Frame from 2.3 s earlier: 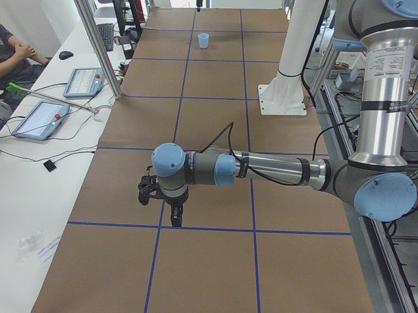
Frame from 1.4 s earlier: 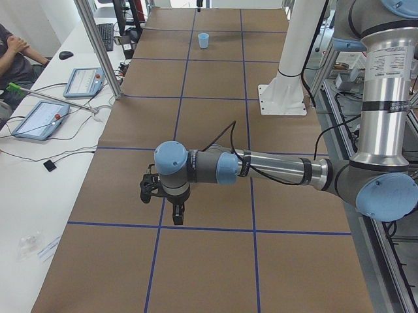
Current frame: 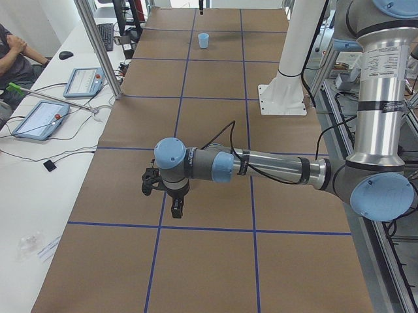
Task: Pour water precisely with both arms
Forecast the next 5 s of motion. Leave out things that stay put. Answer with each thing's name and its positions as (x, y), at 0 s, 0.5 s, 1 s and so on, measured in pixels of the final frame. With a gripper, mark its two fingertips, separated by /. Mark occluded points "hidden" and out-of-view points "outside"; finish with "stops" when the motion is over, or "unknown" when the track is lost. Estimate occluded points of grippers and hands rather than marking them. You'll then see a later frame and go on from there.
pale green bowl: hidden hidden hidden (180, 171) (177, 169) (175, 167) (174, 165) hidden hidden hidden (197, 94)
robot's left gripper: (179, 214)/(183, 192) (179, 202)/(182, 182) (173, 193)/(173, 174) (177, 187)/(178, 170) (177, 186)/(177, 170) (177, 181)/(177, 177) (175, 166)/(175, 165) (173, 134)/(173, 133) (187, 105)/(187, 105) (197, 99)/(197, 99) (198, 99)/(198, 99)

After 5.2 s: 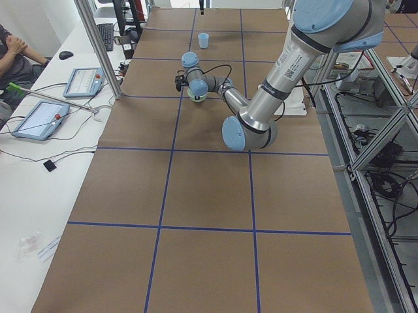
robot's left gripper: (199, 99)/(199, 99) (199, 99)/(199, 99) (201, 100)/(201, 99) (201, 100)/(201, 97) (200, 98)/(199, 85) (199, 102)/(197, 88) stops
robot's right gripper: (204, 15)/(204, 10) (204, 15)/(204, 10) (204, 15)/(204, 10) (204, 15)/(204, 10) (203, 16)/(203, 11) (204, 27)/(201, 23) (209, 31)/(203, 27) (208, 29)/(203, 24) (211, 33)/(205, 29) (212, 35)/(206, 31) (212, 38)/(206, 34)

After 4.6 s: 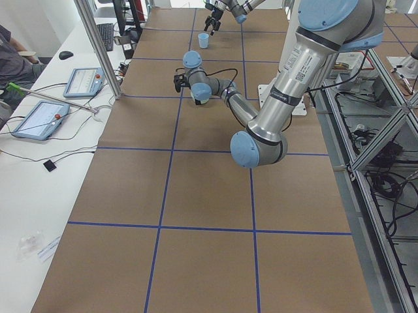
light blue cup: (203, 40) (203, 40) (203, 40) (203, 40) (203, 40) (203, 40) (201, 41) (198, 42) (194, 43) (193, 51) (193, 59)
robot's left gripper: (198, 104)/(196, 90) (198, 105)/(197, 91) (197, 105)/(196, 91) (198, 105)/(196, 91) (198, 105)/(196, 91) (198, 105)/(196, 91) (198, 104)/(196, 90) (198, 104)/(196, 90) (195, 100)/(194, 86) (190, 101)/(188, 86) (183, 108)/(181, 93)
robot's right gripper: (212, 35)/(206, 31) (211, 38)/(206, 34) (212, 40)/(206, 35) (211, 40)/(205, 35) (210, 42)/(204, 37) (208, 43)/(202, 38) (206, 43)/(201, 38) (204, 44)/(199, 40) (195, 46)/(191, 42) (187, 53)/(183, 48) (195, 69)/(191, 62)

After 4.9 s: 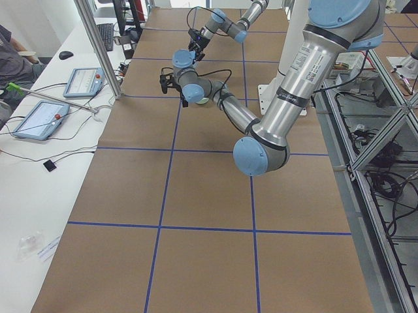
light blue cup: (192, 57) (196, 64) (199, 70) (202, 75) (201, 76) (201, 75) (202, 75) (202, 75) (201, 76) (202, 74) (202, 71)
robot's left gripper: (184, 106)/(182, 91) (180, 111)/(177, 96) (180, 113)/(177, 98) (180, 115)/(177, 100) (180, 115)/(177, 100) (181, 113)/(177, 98) (181, 113)/(177, 98) (181, 113)/(177, 99) (181, 114)/(178, 100) (181, 114)/(178, 99) (181, 111)/(177, 96)
robot's right gripper: (193, 65)/(189, 59) (201, 75)/(196, 68) (204, 77)/(198, 69) (205, 81)/(198, 73) (204, 81)/(197, 73) (204, 80)/(197, 72) (205, 80)/(198, 72) (205, 79)/(198, 72) (205, 78)/(198, 71) (205, 79)/(198, 72) (206, 77)/(201, 68)

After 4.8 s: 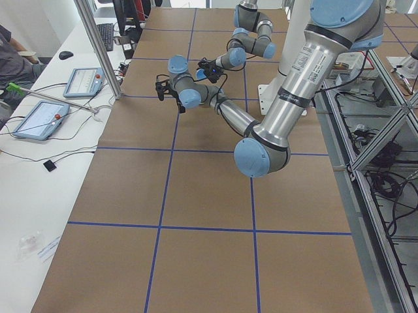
light blue cup: (202, 74) (201, 68) (200, 60) (198, 47) (197, 38) (197, 35) (197, 36) stops
robot's left gripper: (181, 112)/(177, 97) (181, 109)/(177, 95) (180, 108)/(177, 93) (180, 106)/(177, 91) stops
robot's right gripper: (205, 78)/(199, 70) (206, 77)/(202, 67) (198, 65)/(196, 57) (195, 50)/(195, 43) (197, 40)/(199, 35) stops

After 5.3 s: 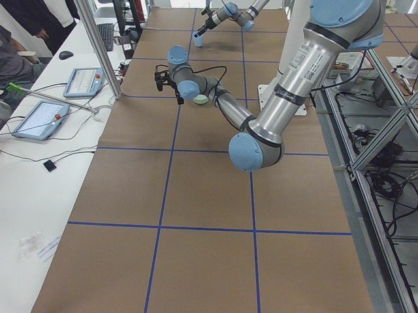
pale green bowl: (201, 96) (201, 96) (200, 96) (200, 96) (199, 95) (197, 92) (195, 98) (196, 126) (196, 154) (195, 170) (194, 178)
robot's left gripper: (179, 104)/(176, 89) (183, 104)/(179, 89) (196, 104)/(193, 90) (201, 105)/(199, 94) (203, 106)/(201, 97) (203, 103)/(203, 101) (196, 98)/(196, 98) (194, 126)/(194, 126) (197, 162)/(197, 162) (193, 186)/(193, 185) (189, 199)/(191, 190)
robot's right gripper: (196, 37)/(199, 32) (197, 35)/(200, 30) (194, 30)/(196, 23) (190, 18)/(191, 12) (193, 6)/outside (195, 1)/outside stops

